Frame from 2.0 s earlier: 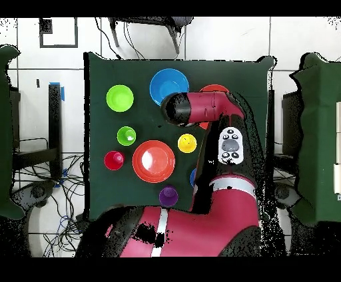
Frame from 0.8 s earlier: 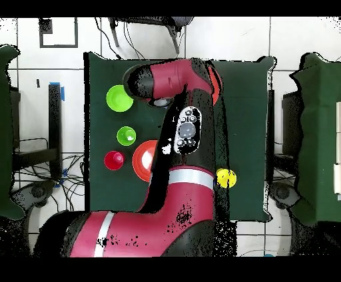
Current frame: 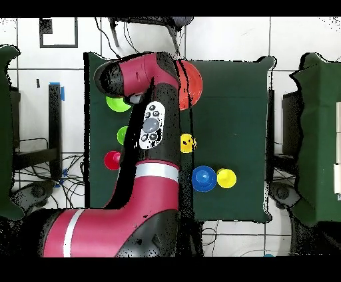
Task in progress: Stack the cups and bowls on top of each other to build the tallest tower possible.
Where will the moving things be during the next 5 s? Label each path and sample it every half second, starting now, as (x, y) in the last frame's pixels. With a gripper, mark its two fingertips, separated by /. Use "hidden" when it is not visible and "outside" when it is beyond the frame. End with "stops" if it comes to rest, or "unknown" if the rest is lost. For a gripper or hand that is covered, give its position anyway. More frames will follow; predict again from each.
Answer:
red plate: (178, 86) (177, 96) (181, 101) (180, 99) (174, 92) (171, 88) (169, 88) (166, 89) (165, 88) (163, 88) (162, 88)
large blue bowl: hidden (170, 89) (176, 94) (175, 93) hidden hidden hidden hidden hidden hidden hidden
gripper: (159, 87)/(159, 87) (160, 96)/(160, 96) (164, 98)/(164, 98) (164, 97)/(164, 97) (158, 92)/(158, 92) (154, 89)/(154, 89) (154, 89)/(155, 89) (153, 91)/(162, 91) (150, 89)/(159, 90) (147, 88)/(156, 90) (145, 87)/(154, 89)

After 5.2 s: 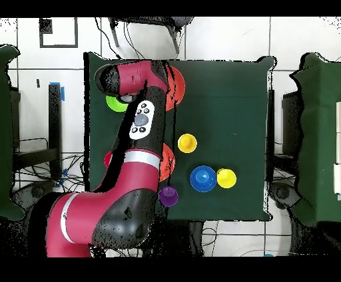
red plate: (162, 88) (165, 89) (170, 89) (173, 90) (174, 91) (173, 91) (172, 91) (170, 90) (169, 89) (165, 89) hidden
gripper: (145, 87)/(154, 89) (146, 88)/(156, 90) (153, 87)/(162, 89) (157, 86)/(166, 89) (156, 90)/(166, 93) (156, 91)/(166, 94) (155, 91)/(164, 94) (152, 91)/(161, 94) (150, 91)/(159, 94) (146, 90)/(155, 94) (141, 86)/(151, 90)

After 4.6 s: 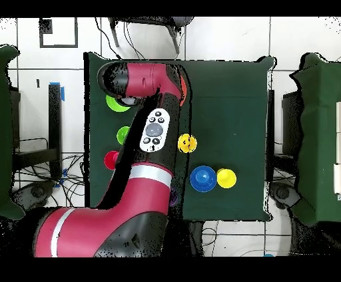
red plate: (164, 89) hidden hidden hidden (157, 90) stops
gripper: (145, 90)/(154, 93) (141, 86)/(151, 89) (140, 85)/(151, 88) (142, 88)/(152, 92) (144, 96)/(154, 99) (146, 101)/(155, 105) (149, 104)/(158, 108) (156, 106)/(166, 111) (162, 111)/(171, 116) (162, 114)/(171, 119) (165, 115)/(174, 121)

